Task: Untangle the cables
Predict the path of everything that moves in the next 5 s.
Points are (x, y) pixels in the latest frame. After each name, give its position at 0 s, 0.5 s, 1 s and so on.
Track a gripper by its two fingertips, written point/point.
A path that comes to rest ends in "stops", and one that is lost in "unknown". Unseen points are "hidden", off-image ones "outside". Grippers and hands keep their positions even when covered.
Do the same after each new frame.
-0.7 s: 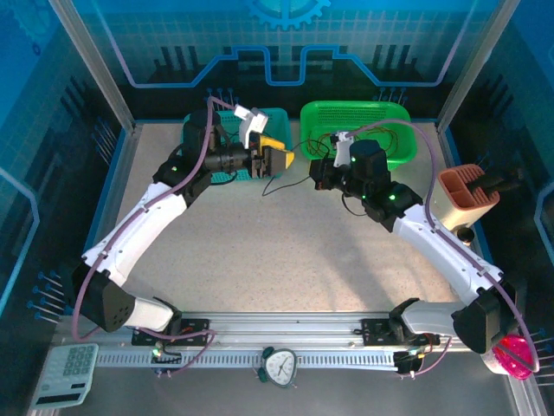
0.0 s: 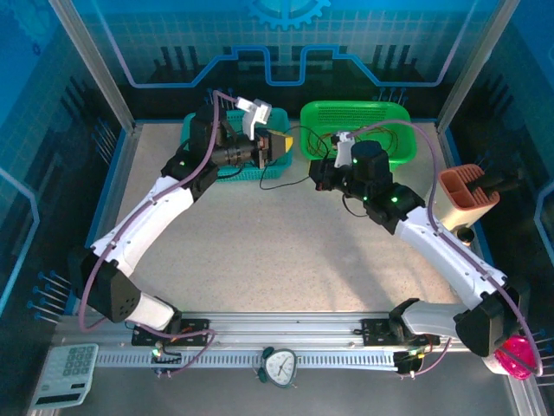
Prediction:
black cable: (279, 157) (268, 152) (258, 148) (248, 143) (241, 147) (238, 148) stops
robot's left gripper: (292, 140)/(292, 140) (285, 122)/(286, 123) (257, 107)/(257, 107) (259, 104)/(259, 104) (245, 120)/(250, 119) (193, 121)/(215, 109) (190, 130)/(214, 124) (168, 173)/(200, 171) (164, 195)/(196, 191) (176, 198)/(205, 195) (178, 193)/(207, 192)
robot's right gripper: (310, 164)/(311, 164) (310, 162)/(329, 160) (330, 166)/(350, 166) (337, 173)/(357, 174) (344, 175)/(365, 176) (343, 175)/(364, 176) (336, 185)/(365, 184) (351, 189)/(383, 189) (365, 197)/(397, 197) (360, 202)/(391, 198) (361, 191)/(391, 189)

